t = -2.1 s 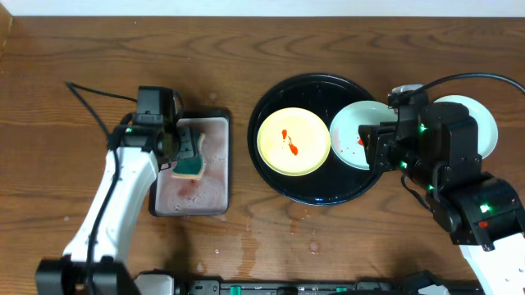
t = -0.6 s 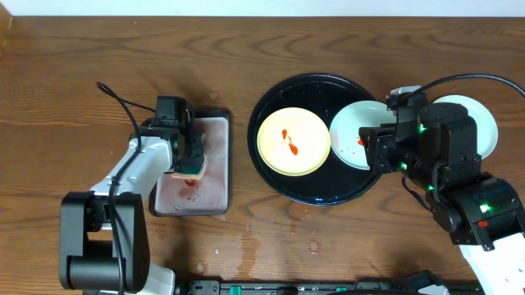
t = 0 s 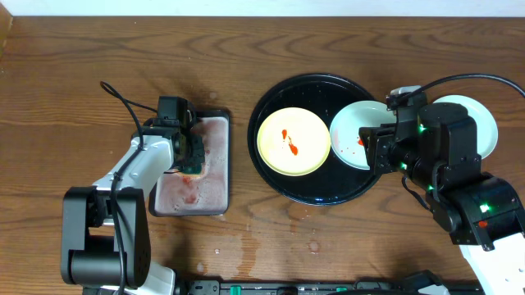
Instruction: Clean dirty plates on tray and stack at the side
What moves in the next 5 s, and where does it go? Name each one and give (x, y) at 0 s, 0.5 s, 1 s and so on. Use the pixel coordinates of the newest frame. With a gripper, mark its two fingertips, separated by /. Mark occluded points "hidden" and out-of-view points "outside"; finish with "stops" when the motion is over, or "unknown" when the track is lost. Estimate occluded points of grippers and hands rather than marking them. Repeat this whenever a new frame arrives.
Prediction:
green and yellow sponge: (189, 155) (188, 153) (187, 152) (187, 151) (187, 149) (206, 138) (244, 128) (267, 129) (278, 134) (289, 139) (282, 140)
robot's left gripper: (194, 149)/(196, 149) (190, 145)/(192, 144) (189, 144)/(191, 144) (189, 142)/(191, 141) (189, 141)/(191, 140) (193, 128)/(195, 128) (248, 118)/(250, 118) (283, 127)/(285, 127) (296, 138)/(298, 137) (301, 139)/(303, 139) (289, 139)/(290, 138)
robot's right gripper: (361, 131)/(378, 128) (361, 131)/(378, 128) (361, 135)/(378, 132) (337, 152)/(352, 155) (311, 144)/(335, 151) (314, 152)/(331, 160) (318, 156)/(328, 161) (324, 158)/(324, 158) stops

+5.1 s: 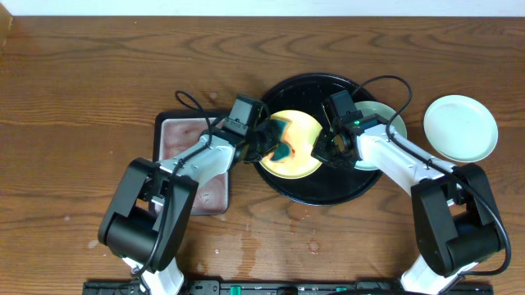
green and yellow sponge: (278, 139) (280, 129) (293, 129) (286, 136) (287, 139) (292, 140) (295, 140) (290, 137) (284, 135) (278, 135) (272, 135)
robot's left gripper: (282, 139)/(284, 138) (284, 127)/(286, 127) (302, 126)/(304, 126) (300, 136)/(302, 135) (280, 141)/(281, 140) (293, 148)/(295, 148) (305, 136)/(307, 136) (289, 127)/(291, 126) (276, 138)/(278, 138) (298, 124)/(300, 124) (290, 126)/(291, 126)

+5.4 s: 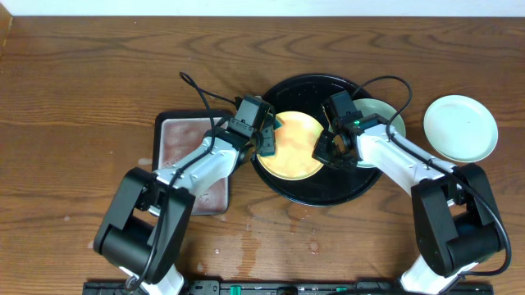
green and yellow sponge: (267, 135) (216, 130) (191, 143) (185, 164) stops
yellow plate: (291, 146) (291, 146) (291, 146) (294, 144) (316, 125) (322, 120) (323, 115) (320, 99) (316, 101) (322, 110) (337, 112)
robot's left gripper: (270, 131)/(271, 131) (237, 104)/(239, 104) (179, 139)/(181, 138) (180, 152)/(198, 149) (161, 128)/(194, 123) (153, 133)/(188, 129) (154, 133)/(189, 129) (154, 125)/(189, 122) stops
robot's right gripper: (325, 161)/(325, 161) (325, 161)/(325, 161) (326, 161)/(326, 161) (326, 162)/(326, 162) (353, 127)/(353, 127) (365, 114)/(365, 114) (346, 107)/(346, 107) (342, 90)/(342, 90) (321, 94)/(321, 94) (319, 94)/(319, 94) (369, 92)/(369, 92)

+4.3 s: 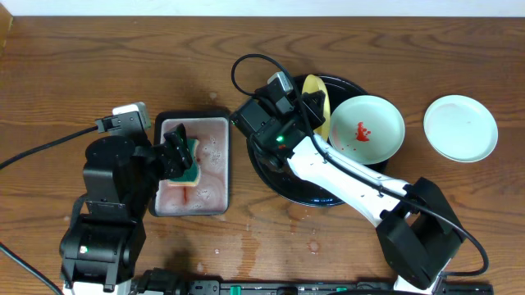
yellow plate: (316, 109) (330, 111) (340, 115) (342, 123) (327, 126) (322, 126) (322, 125) (362, 118) (451, 117) (480, 132) (478, 124)
robot's right gripper: (322, 94)/(322, 94) (329, 96)/(329, 96) (378, 98)/(378, 98) (440, 117)/(440, 117) (378, 118)/(396, 123) (349, 125)/(366, 129) (357, 133)/(357, 133) (379, 108)/(379, 108) (507, 148)/(507, 148) (511, 157)/(511, 157) (499, 147)/(499, 147)

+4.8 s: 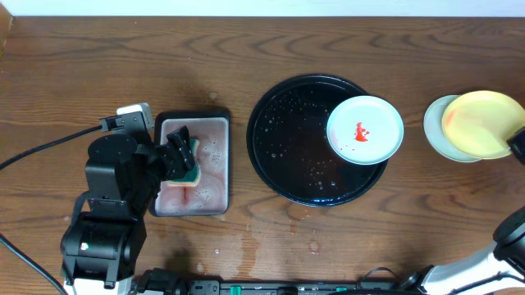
yellow plate: (486, 125) (464, 122) (455, 120) stops
mint plate with red stain: (365, 130) (365, 130) (365, 130) (365, 130) (365, 130) (365, 130) (365, 130) (365, 130) (364, 132) (333, 131) (315, 133)
robot's left gripper: (157, 124)/(192, 121) (157, 122)/(192, 119) (158, 128)/(193, 124) (160, 138)/(194, 135) (160, 145)/(195, 142) stops
robot's right gripper: (512, 148)/(512, 148) (484, 137)/(486, 140) (483, 131)/(498, 153) (487, 109)/(513, 129) (411, 127)/(438, 135) (412, 133)/(437, 143) (424, 127)/(445, 136) (400, 137)/(413, 143) (399, 142)/(399, 142) (359, 134)/(359, 134) (341, 131)/(356, 136)

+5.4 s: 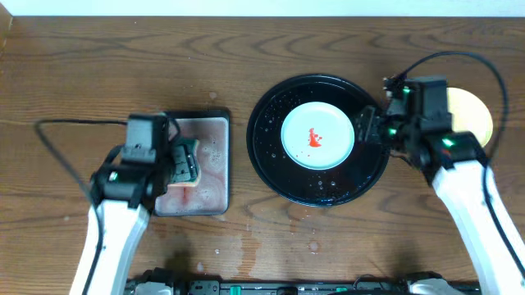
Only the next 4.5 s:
green and yellow sponge: (185, 162) (185, 162) (185, 162) (186, 161) (188, 155) (191, 145) (192, 144) (192, 145) (203, 136) (255, 112)
robot's left gripper: (161, 154)/(194, 149) (176, 157)/(199, 153) (182, 158)/(202, 155) (190, 156)/(193, 155) (190, 149)/(192, 149) (195, 137)/(197, 136) (199, 137)/(201, 136) (199, 137)/(201, 137) (206, 130)/(208, 130) (266, 106)/(268, 106)
robot's right gripper: (352, 120)/(369, 123) (363, 124)/(382, 126) (364, 130)/(382, 132) (364, 131)/(381, 133) (365, 132)/(381, 133) (365, 133)/(381, 135) (365, 134)/(381, 136) (371, 137)/(375, 137) (370, 136)/(383, 137) (357, 128)/(370, 130)

